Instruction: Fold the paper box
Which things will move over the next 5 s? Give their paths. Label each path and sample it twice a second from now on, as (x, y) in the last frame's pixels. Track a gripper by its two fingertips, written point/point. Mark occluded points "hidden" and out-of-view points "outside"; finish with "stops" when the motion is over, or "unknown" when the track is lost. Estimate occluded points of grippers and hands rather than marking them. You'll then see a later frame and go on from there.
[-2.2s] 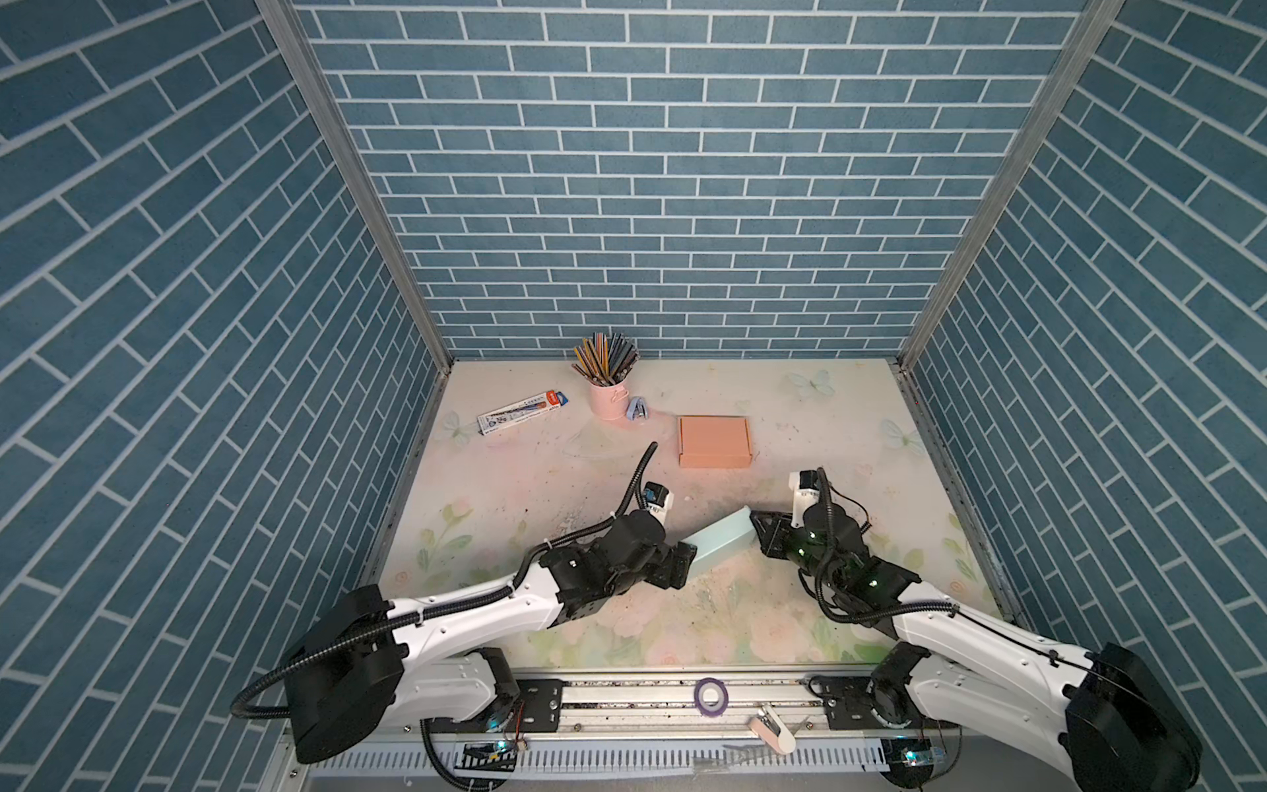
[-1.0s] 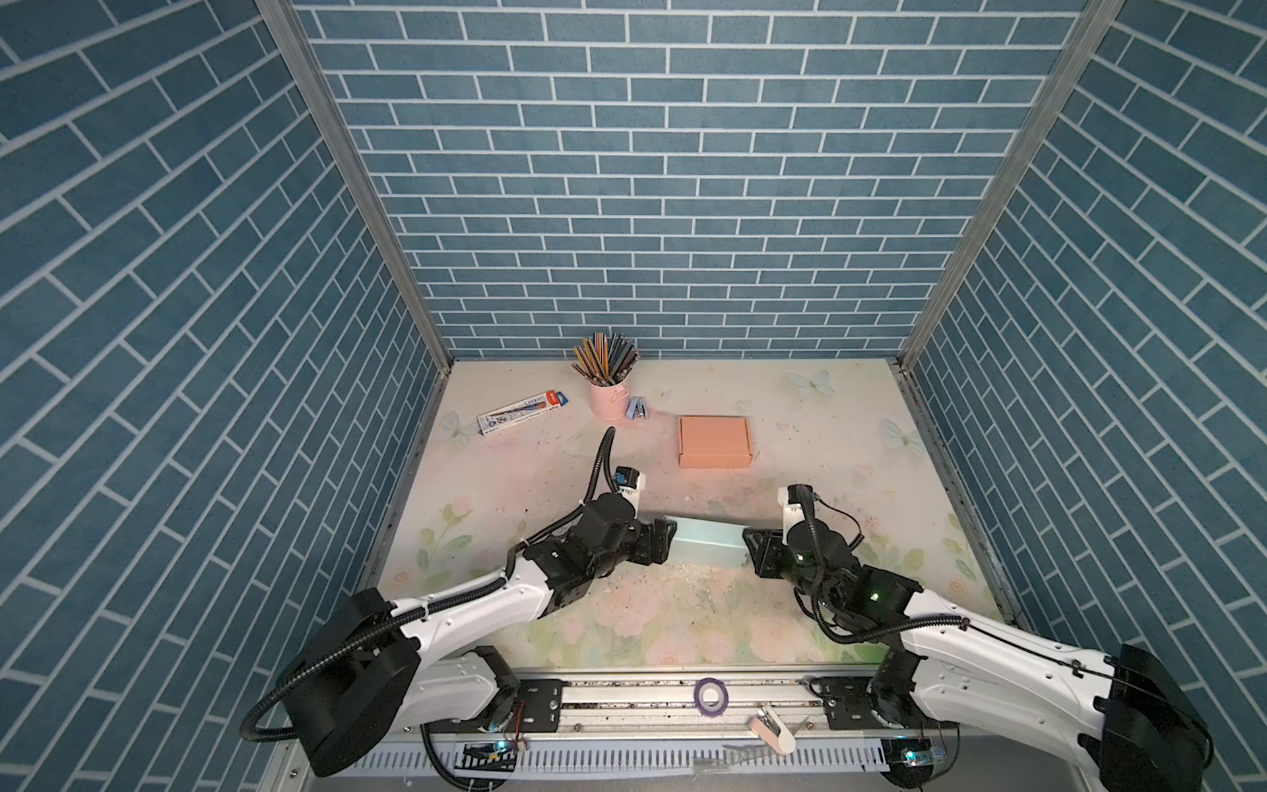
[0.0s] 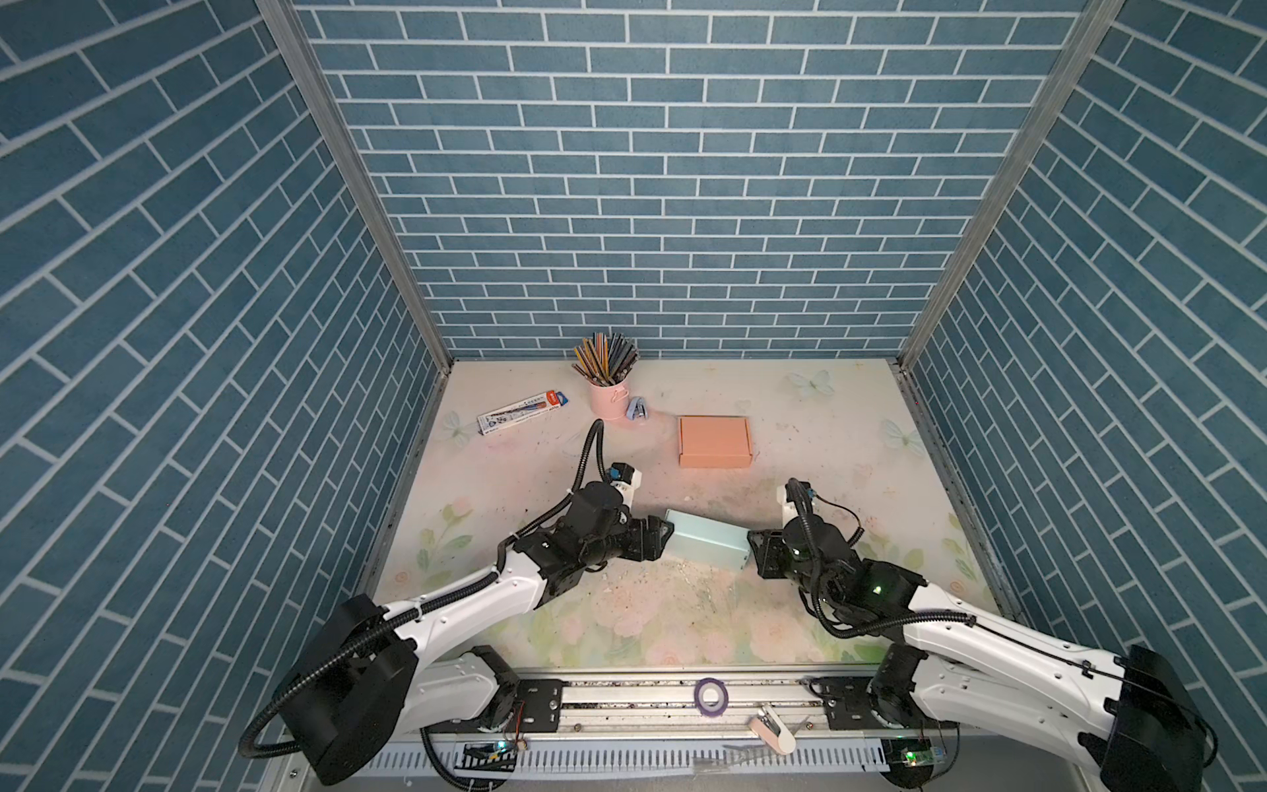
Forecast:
robot's left gripper: (639, 522)/(672, 527) (639, 514)/(669, 518) (645, 515)/(671, 518) (649, 516)/(671, 519) (655, 514)/(675, 516) (654, 511)/(673, 513) stops

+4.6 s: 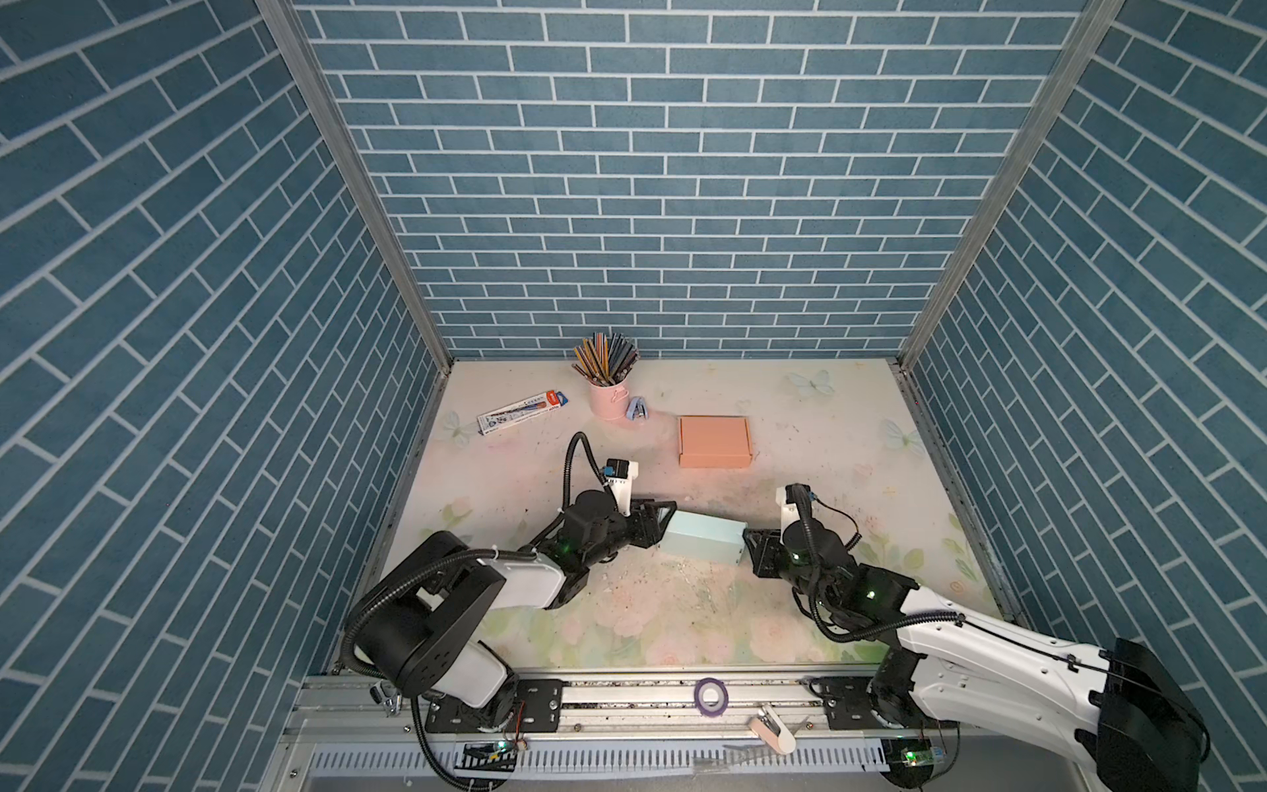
light blue paper box: (705, 537) (705, 537) (706, 534) (705, 533) (705, 534) (704, 535) (702, 539) (701, 544) (703, 552) (699, 566) (699, 566)
robot's left gripper: (654, 505)/(674, 508) (655, 503)/(679, 506) (647, 515)/(675, 519) (643, 513)/(673, 519) (649, 540)/(675, 547) (655, 538)/(681, 543) (657, 538)/(682, 542) (651, 540)/(675, 543) (651, 552)/(675, 557) (640, 581)/(664, 586) (640, 572)/(667, 578)
robot's right gripper: (745, 535)/(753, 535) (749, 535)/(762, 535) (750, 534)/(764, 535) (745, 513)/(760, 512) (730, 499)/(746, 494) (727, 505)/(742, 502) (722, 509)/(734, 506) (730, 528)/(741, 525) (738, 553)/(748, 551) (749, 581)/(758, 580) (739, 577)/(755, 578)

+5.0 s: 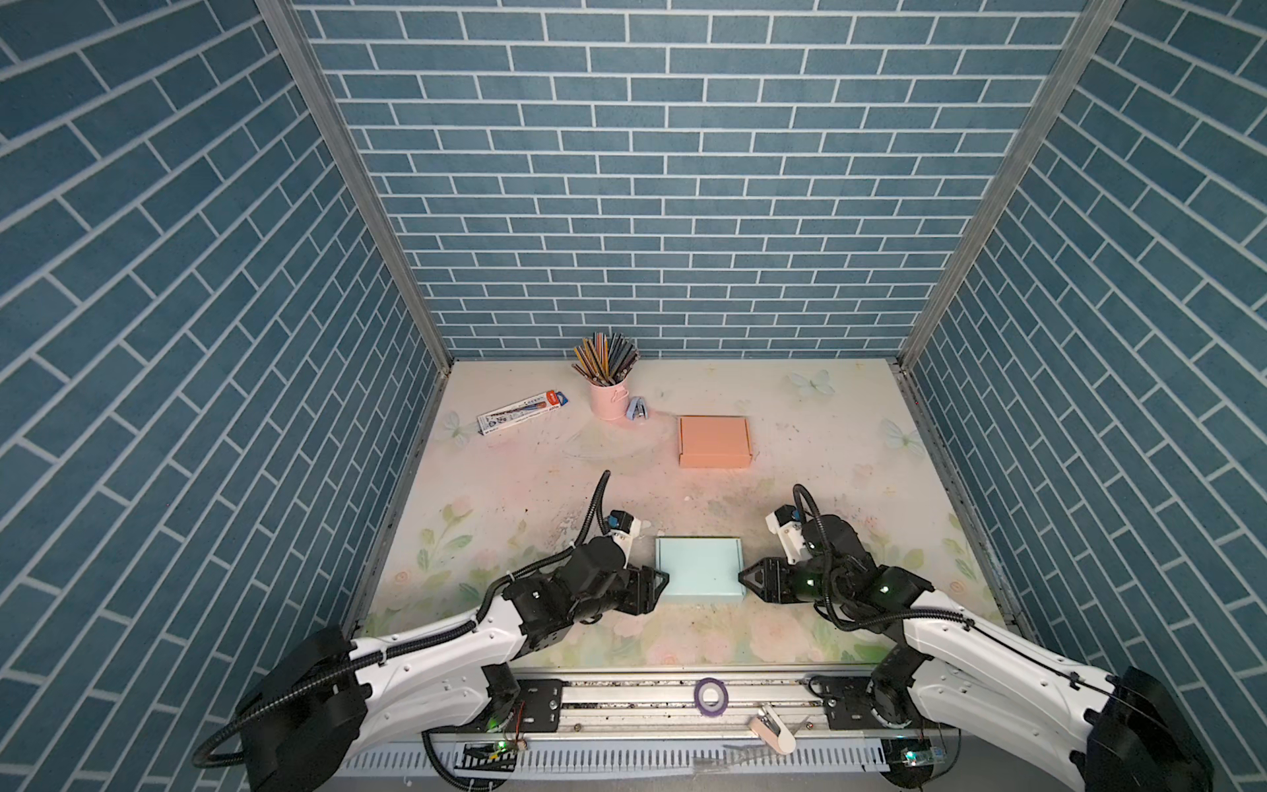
light blue paper box: (699, 566) (699, 566) (689, 559) (666, 537) (644, 502) (635, 475) (627, 460) (627, 449) stops
robot's left gripper: (640, 572)/(667, 578) (648, 573)/(674, 578) (650, 568)/(671, 572) (627, 547)/(649, 548) (607, 520)/(628, 518) (602, 498)/(622, 494) (593, 467)/(612, 461) (591, 447)/(609, 441) stops
robot's right gripper: (739, 577)/(755, 578) (729, 577)/(744, 577) (719, 574)/(732, 574) (693, 543)/(707, 543) (667, 502)/(681, 502) (654, 463)/(667, 463) (647, 453)/(660, 454) stops

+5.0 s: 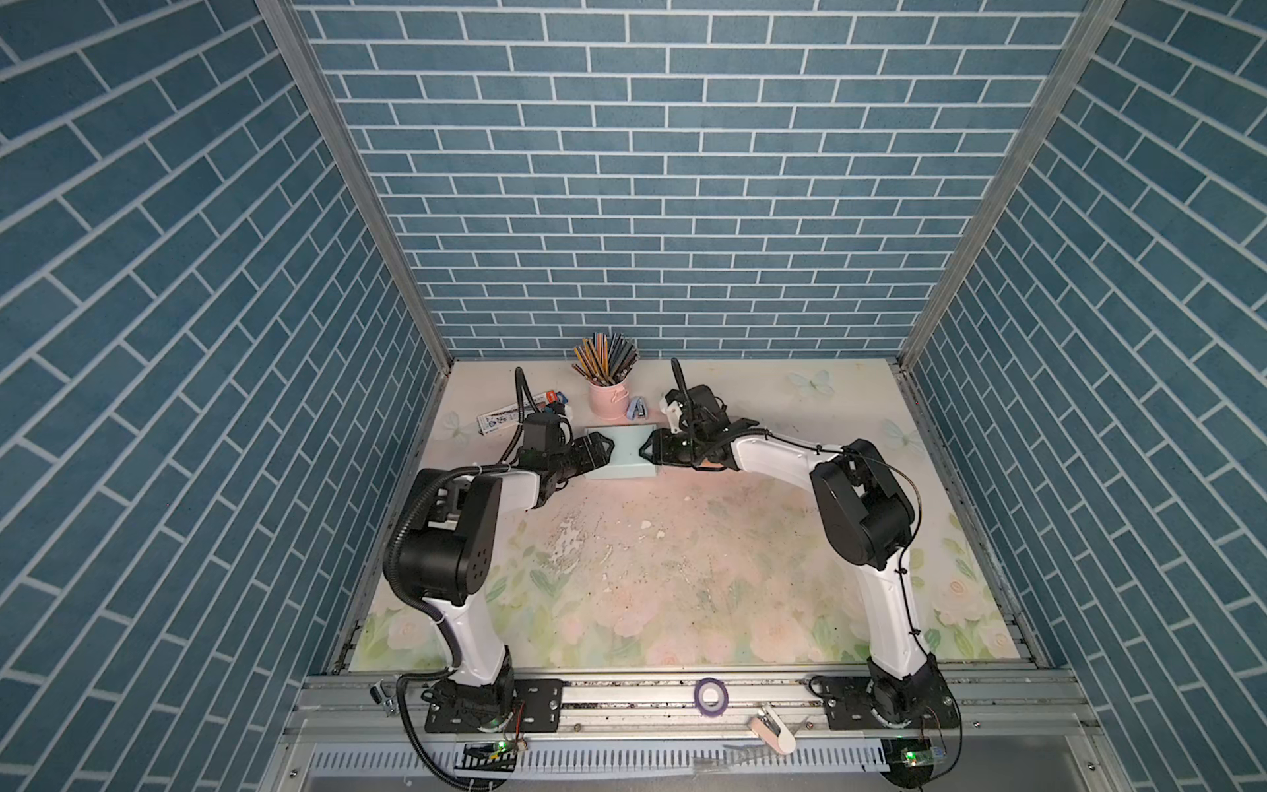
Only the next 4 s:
robot's left gripper: (585, 454)/(613, 443) (582, 454)/(614, 441) (571, 455)/(607, 443) (547, 499)/(588, 488) (542, 525)/(582, 511) (493, 519)/(542, 503) (480, 496)/(531, 490) (475, 479)/(524, 472) (482, 472)/(531, 467)
robot's right gripper: (638, 453)/(654, 454) (633, 457)/(657, 459) (643, 455)/(671, 457) (687, 483)/(719, 479) (770, 487)/(818, 486) (838, 488)/(894, 497) (856, 485)/(908, 497) (857, 475)/(907, 488) (860, 463)/(910, 475)

